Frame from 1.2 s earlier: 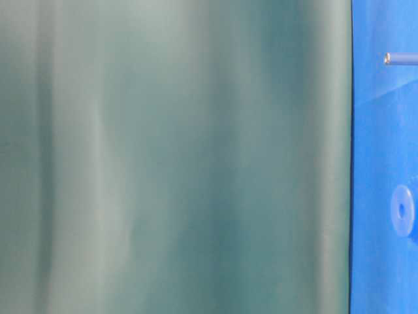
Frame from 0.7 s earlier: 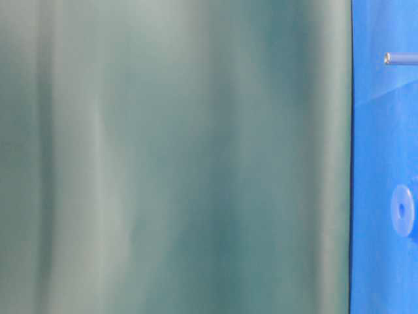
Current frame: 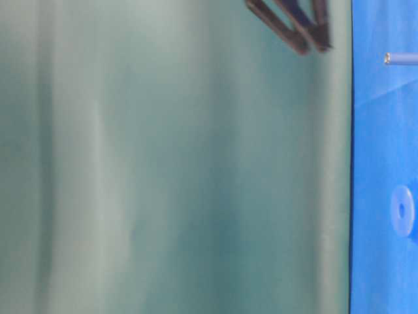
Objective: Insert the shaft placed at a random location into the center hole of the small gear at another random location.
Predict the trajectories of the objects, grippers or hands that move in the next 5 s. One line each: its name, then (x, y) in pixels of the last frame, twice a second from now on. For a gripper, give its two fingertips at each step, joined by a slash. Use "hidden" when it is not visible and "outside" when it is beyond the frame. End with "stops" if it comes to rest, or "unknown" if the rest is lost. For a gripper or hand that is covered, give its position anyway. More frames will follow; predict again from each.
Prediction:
light blue shaft with metal tip: (413, 59) (413, 59) (412, 59) (380, 59) (348, 59) (329, 70) (330, 132) (339, 189) (354, 211) (374, 215) (364, 214)
black robot gripper: (326, 50)/(305, 52) (379, 68)/(355, 66) (407, 69)/(382, 67) (370, 69)/(354, 67) (334, 69)/(326, 67) (317, 81)/(310, 79) (318, 143)/(312, 139) (325, 201)/(319, 197) (340, 224)/(334, 220) (359, 229)/(353, 224) (349, 228)/(343, 224)

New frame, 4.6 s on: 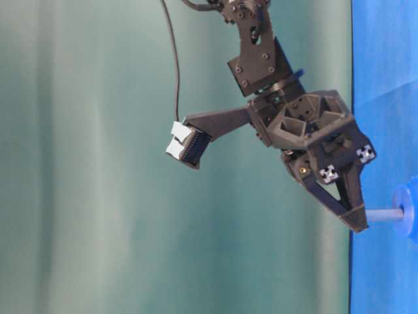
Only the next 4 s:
light blue shaft with metal tip: (377, 215) (361, 214) (344, 213) (370, 212) (402, 211) (416, 209) stops
black robot gripper: (362, 230)/(356, 225) (346, 228)/(340, 223) (330, 225)/(324, 221) (356, 224)/(349, 220) (388, 223)/(381, 220) (400, 222)/(392, 218) (390, 227)/(373, 214) (357, 234)/(333, 209) (333, 231)/(312, 206)

